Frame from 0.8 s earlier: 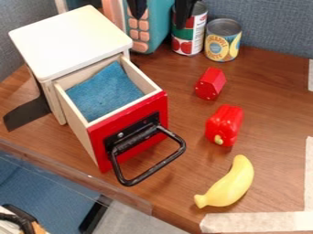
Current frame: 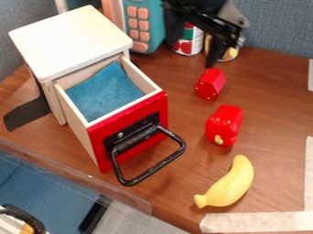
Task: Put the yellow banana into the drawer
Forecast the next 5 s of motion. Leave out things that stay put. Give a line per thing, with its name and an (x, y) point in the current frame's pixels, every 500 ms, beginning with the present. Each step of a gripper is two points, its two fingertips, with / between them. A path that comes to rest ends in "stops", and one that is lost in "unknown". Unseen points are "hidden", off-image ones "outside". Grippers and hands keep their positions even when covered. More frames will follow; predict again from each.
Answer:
yellow toy banana: (230, 186) (230, 186) (230, 186) (230, 186) (230, 186) (230, 186) (230, 186) (229, 180) (235, 167) (223, 121) (190, 89)
black robot gripper: (171, 45)/(209, 67) (193, 91)/(229, 123) (210, 144)/(246, 185) (225, 150)/(264, 184) (231, 156)/(272, 187) (226, 165)/(266, 194) (221, 174)/(260, 203) (220, 171)/(253, 194) (227, 159)/(257, 179) (214, 112)/(250, 130) (179, 82)/(215, 95)

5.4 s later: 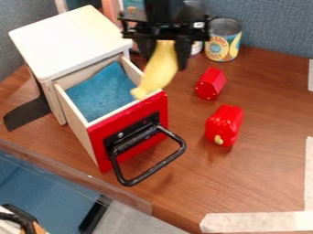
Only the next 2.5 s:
yellow toy banana: (159, 66) (136, 74) (122, 77) (108, 80) (108, 93) (110, 99)
black robot gripper: (147, 61)/(181, 69) (124, 72)/(157, 76) (110, 75)/(142, 79) (96, 78)/(127, 81) (90, 83)/(128, 86) (104, 78)/(146, 87)

